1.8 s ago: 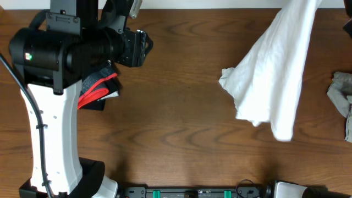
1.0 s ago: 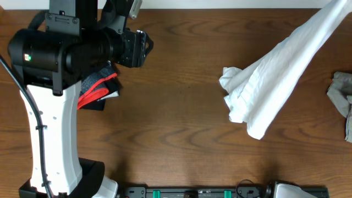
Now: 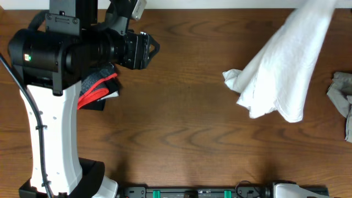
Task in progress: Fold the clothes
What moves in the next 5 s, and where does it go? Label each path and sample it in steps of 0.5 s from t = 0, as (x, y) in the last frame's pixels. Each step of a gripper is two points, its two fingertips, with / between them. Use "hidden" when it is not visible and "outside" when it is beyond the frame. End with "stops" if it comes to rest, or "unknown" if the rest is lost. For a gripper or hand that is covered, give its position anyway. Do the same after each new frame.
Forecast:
white Puma T-shirt: (286, 63) (278, 64) (278, 64) (279, 64) (277, 62) (267, 60) (259, 59) (258, 65) (258, 70) (244, 64) (224, 69)
robot's left gripper: (139, 43)/(158, 51) (139, 42)/(158, 50) (150, 49)/(167, 58) (169, 57)/(185, 70) (166, 56)/(183, 68) (167, 58)/(184, 70) (135, 51)/(155, 63) (133, 55)/(153, 68) (174, 69)/(187, 85) (182, 64)/(193, 79) (186, 63)/(196, 78)

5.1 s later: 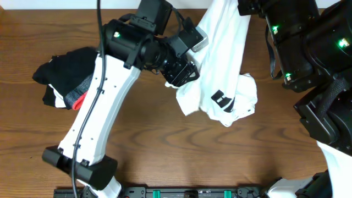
white Puma T-shirt: (220, 70) (225, 67) (229, 64) (232, 62) (236, 60) (243, 58) (246, 57) (247, 57) (246, 57) (250, 58) (235, 65)
robot's left gripper: (188, 64)/(198, 78) (193, 67)/(202, 80) (200, 74)/(208, 88) (203, 67)/(212, 82) (206, 59)/(217, 72) (219, 64)/(229, 79) (230, 65)/(237, 76) (239, 73)/(239, 73) (236, 68)/(243, 79) (247, 76)/(248, 76) (202, 76)/(202, 76)

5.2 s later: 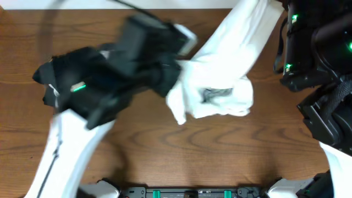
white Puma T-shirt: (225, 68) (214, 66) (201, 69) (185, 66) (181, 90) (269, 105) (287, 74) (264, 71) (261, 74) (263, 76) (265, 76)
robot's left gripper: (168, 64)/(168, 64) (102, 63)/(103, 63) (90, 49)/(91, 49) (67, 49)/(68, 50) (43, 98)/(45, 98) (67, 61)/(68, 62) (70, 47)/(93, 54) (117, 57)/(138, 70) (165, 76)/(178, 90) (167, 75)/(181, 91) (189, 73)/(201, 88)
robot's right gripper: outside outside outside (321, 6)/(321, 6) outside outside outside outside outside outside outside

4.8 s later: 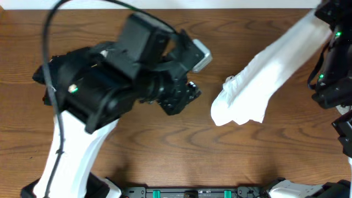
white Puma T-shirt: (265, 77) (265, 74) (264, 71) (264, 69) (264, 71) (258, 71) (258, 71) (258, 71) (258, 71) (243, 71) (215, 69)
robot's left gripper: (187, 80)/(199, 95) (187, 71)/(200, 86) (175, 71)/(189, 87) (192, 79)/(203, 95) (223, 72)/(233, 88) (229, 69)/(238, 87) (232, 77)/(240, 93) (233, 80)/(239, 93) (235, 85)/(236, 85) (190, 80)/(191, 81) (105, 68)/(106, 68)

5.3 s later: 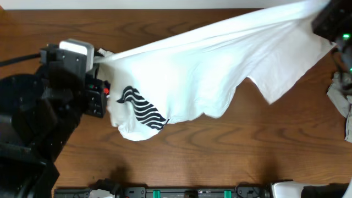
white Puma T-shirt: (206, 69) (201, 70) (176, 89) (209, 61) (208, 24) (199, 43) (205, 65) (198, 74) stops
robot's left gripper: (96, 64)/(97, 64) (84, 58)/(85, 58) (70, 72)/(71, 72) outside outside (134, 44)/(134, 44) (118, 37)/(131, 43) (107, 37)/(128, 44) (19, 71)/(63, 63) (90, 88)/(118, 85) (140, 104)/(157, 106)
robot's right gripper: outside (335, 0)/(335, 0) (337, 24)/(337, 24) outside outside (293, 34)/(294, 34) (283, 49)/(301, 50) (280, 49)/(307, 49) (284, 55)/(312, 57) (276, 55)/(306, 62) (261, 73)/(287, 81)

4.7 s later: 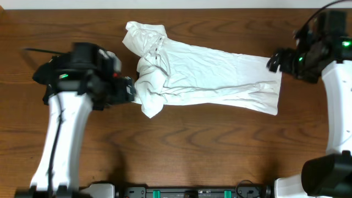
white Puma T-shirt: (198, 74) (198, 74) (198, 75) (198, 75) (195, 77) (195, 77) (195, 77) (195, 77) (195, 78) (196, 87) (196, 98)
robot's left gripper: (117, 96)/(139, 94) (143, 106)/(161, 110) (150, 112)/(158, 114) (140, 116)/(141, 116) (133, 116)/(134, 116) (133, 116)/(134, 116) (133, 115)/(134, 115) (133, 115)/(134, 115) (130, 119)/(131, 119) (116, 138)/(117, 138) (113, 141)/(116, 141)
robot's right gripper: (266, 67)/(292, 75) (261, 73)/(286, 82) (261, 71)/(287, 80) (263, 72)/(290, 81) (253, 89)/(273, 97) (247, 89)/(259, 95) (248, 82)/(259, 89) (244, 89)/(250, 94) (253, 86)/(255, 86) (262, 118)/(262, 118) (259, 134)/(265, 137)

